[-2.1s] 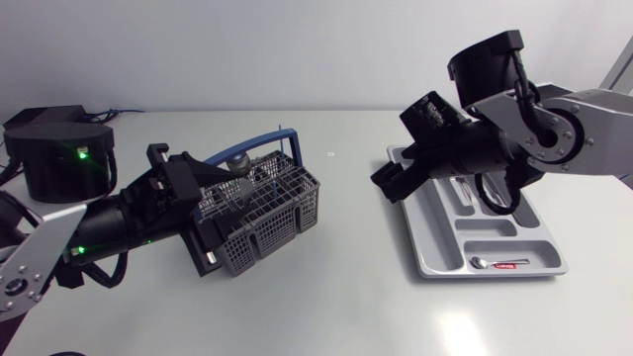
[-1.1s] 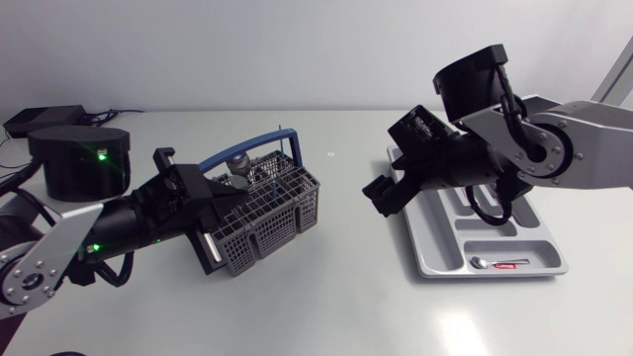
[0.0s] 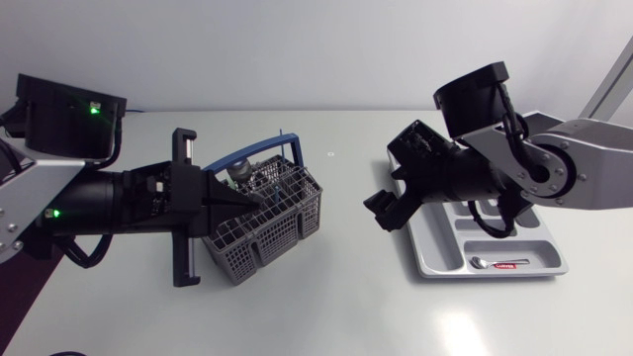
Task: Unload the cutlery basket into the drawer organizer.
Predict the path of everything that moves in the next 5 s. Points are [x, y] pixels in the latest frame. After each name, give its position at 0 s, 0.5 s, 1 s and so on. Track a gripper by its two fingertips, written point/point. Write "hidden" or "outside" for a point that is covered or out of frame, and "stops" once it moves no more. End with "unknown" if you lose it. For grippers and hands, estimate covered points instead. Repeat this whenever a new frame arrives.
metal table knife: [255, 209] [246, 204] [234, 187] [229, 173] [228, 163] [239, 191] [236, 188] [231, 185] [226, 182] [224, 180] [229, 180]
robot's left gripper: [255, 221]/[255, 221] [242, 208]/[242, 208] [233, 194]/[233, 194] [228, 180]/[228, 180] [230, 175]/[230, 175] [239, 202]/[239, 202] [235, 201]/[235, 201] [227, 196]/[227, 196] [223, 194]/[223, 194] [221, 193]/[221, 193] [230, 194]/[230, 194]
robot's right gripper: [357, 206]/[387, 176] [349, 218]/[376, 187] [341, 226]/[367, 196] [340, 226]/[365, 195] [338, 223]/[363, 190] [337, 227]/[362, 193] [339, 231]/[363, 197] [335, 234]/[359, 199] [302, 239]/[327, 199] [274, 241]/[300, 201] [260, 227]/[268, 213]

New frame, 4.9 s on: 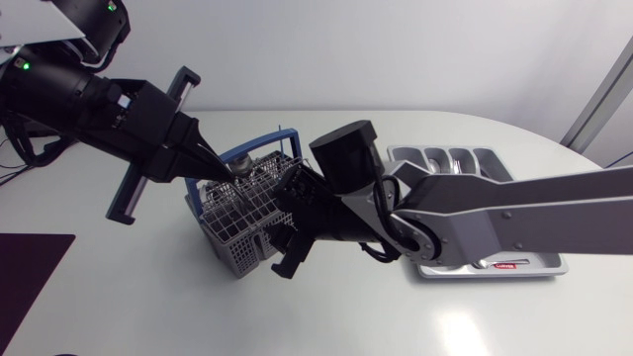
metal table knife: [228, 180] [230, 182] [237, 185] [239, 177] [236, 152] [244, 139] [272, 162] [294, 181] [313, 180] [328, 177] [388, 165]
robot's left gripper: [229, 194]/[229, 194] [232, 196]/[232, 196] [237, 201]/[237, 201] [238, 190]/[238, 190] [237, 168]/[237, 168] [244, 155]/[244, 155] [282, 190]/[282, 190] [295, 194]/[295, 194] [316, 192]/[316, 192] [315, 191]/[315, 191] [308, 139]/[302, 175]
robot's right gripper: [259, 232]/[273, 210] [253, 207]/[254, 206] [250, 212]/[250, 211] [250, 212]/[250, 212] [251, 214]/[259, 203] [282, 215]/[301, 178] [298, 235]/[310, 197] [311, 245]/[318, 215] [303, 253]/[309, 227] [303, 244]/[304, 242] [313, 245]/[314, 243]

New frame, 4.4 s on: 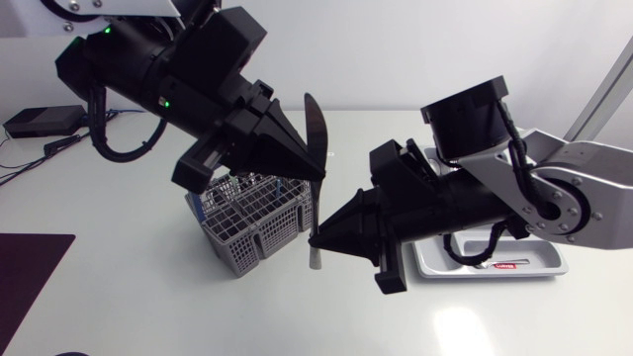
gray cutlery basket with blue handle: [255, 206] [255, 206] [255, 206] [255, 206] [255, 206] [255, 206] [258, 208] [263, 211] stops
metal table knife: [315, 179] [376, 168] [436, 156] [492, 147] [515, 159] [506, 179] [498, 185] stops
blue chopstick: [278, 193] [278, 193] [278, 193] [278, 193] [278, 193] [278, 193] [281, 195] [287, 199] stops
blue chopstick: hidden hidden hidden [283, 159] [283, 159] [283, 159] [286, 161] [291, 163] stops
large metal spoon: [245, 178] [245, 178] [245, 178] [245, 178] [245, 178] [245, 178] [249, 180] [254, 182] [257, 184] [257, 184] hidden
robot's left gripper: [316, 193]/[316, 193] [315, 159]/[309, 187] [265, 116]/[270, 155] [247, 148]/[262, 189] [240, 153]/[257, 195] [239, 155]/[257, 197] [235, 156]/[254, 199] [237, 162]/[255, 207] [231, 142]/[250, 191] [250, 169]/[266, 225] [276, 193]/[286, 229]
robot's right gripper: [304, 244]/[305, 239] [308, 248]/[309, 246] [401, 209]/[402, 208] [485, 171]/[486, 171] [510, 187]/[511, 187] [501, 200]/[502, 200] [500, 205]/[506, 205] [495, 185]/[525, 180] [467, 195]/[496, 185] [455, 206]/[483, 194] [441, 211]/[468, 198]

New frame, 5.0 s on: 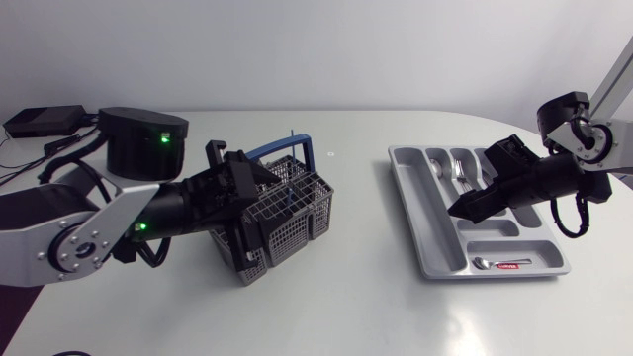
blue chopstick: [290, 201] [290, 201] [291, 201] [290, 195] [288, 185] [286, 175] [298, 191] [310, 202] [315, 206] [319, 217] [387, 211]
robot's left gripper: [276, 193]/[286, 229] [286, 199]/[291, 216] [287, 204]/[288, 208] [283, 196]/[284, 198] [273, 178]/[274, 180] [274, 165]/[275, 168] [285, 182]/[286, 184] [298, 179]/[298, 181] [302, 182]/[303, 184] [301, 174]/[301, 176] [219, 99]/[237, 121]
robot's right gripper: [441, 211]/[468, 198] [438, 211]/[466, 198] [436, 212]/[463, 198] [428, 202]/[457, 184] [397, 205]/[423, 175] [353, 220]/[377, 177] [329, 242]/[347, 194] [316, 251]/[325, 218] [314, 242]/[317, 234] [315, 248]/[316, 246] [404, 217]/[404, 216]

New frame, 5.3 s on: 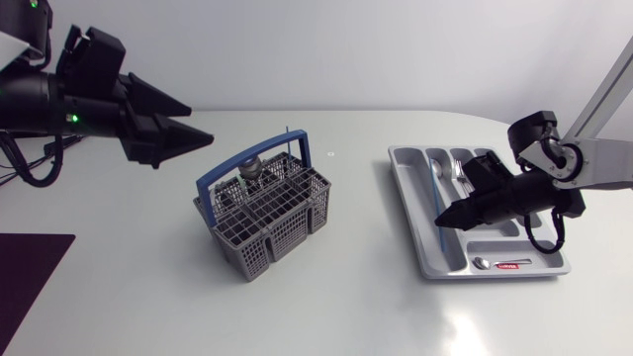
gray cutlery basket with blue handle: [264, 209] [264, 209] [264, 209] [264, 209] [263, 207] [272, 210] [286, 220] [286, 220] [286, 220] [283, 217] [277, 210]
blue chopstick: [437, 205] [435, 220] [433, 230] stops
blue chopstick: [290, 161] [290, 161] [290, 161] [290, 161] [287, 160] [267, 166] [244, 179] [244, 179] [244, 179] [240, 185] [230, 199]
large metal spoon: [255, 181] [255, 181] [255, 181] [255, 181] [254, 179] [254, 191] [256, 213] [256, 213] [256, 213] [259, 209] [266, 199]
robot's left gripper: [189, 128]/[211, 158] [167, 159]/[191, 193] [157, 160]/[182, 191] [177, 177]/[194, 198] [203, 187]/[205, 190] [227, 231]/[228, 233] [207, 207]/[207, 208] [222, 169]/[222, 170] [239, 171]/[239, 172] [233, 190]/[234, 191] [218, 214]/[219, 215]
robot's right gripper: [431, 222]/[432, 221] [429, 230]/[433, 229] [402, 213]/[427, 203] [337, 233]/[362, 213] [319, 204]/[322, 202] [309, 178]/[309, 178] [318, 168]/[318, 168] [357, 211]/[357, 211] [333, 262]/[333, 262] [326, 234]/[326, 234] [333, 195]/[333, 195]

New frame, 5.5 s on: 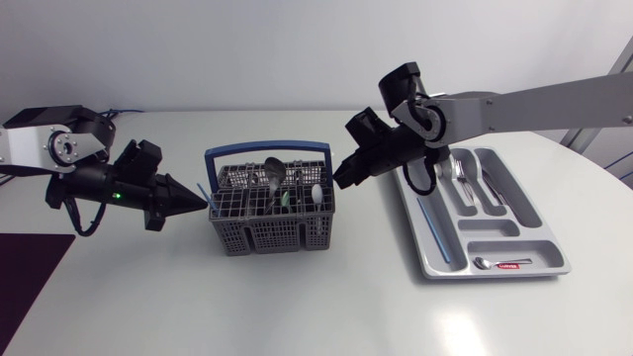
blue chopstick: [220, 214] [220, 214] [220, 214] [220, 214] [220, 213] [216, 202] [181, 157] [209, 153] [263, 178] [320, 207] [324, 208]
robot's left gripper: [202, 214]/[202, 216] [174, 202]/[177, 213] [191, 203]/[195, 226] [198, 191]/[202, 211] [205, 198]/[206, 203] [197, 182]/[197, 182] [160, 135]/[161, 135] [181, 126]/[181, 126] [272, 170]/[272, 170] [310, 172]/[310, 172] [313, 172]/[313, 172]
robot's right gripper: [330, 177]/[330, 177] [360, 186]/[371, 175] [355, 214]/[372, 191] [351, 221]/[367, 197] [350, 224]/[366, 199] [348, 225]/[364, 199] [347, 232]/[363, 203] [346, 230]/[362, 194] [333, 243]/[347, 208] [324, 250]/[336, 219] [323, 250]/[334, 222]

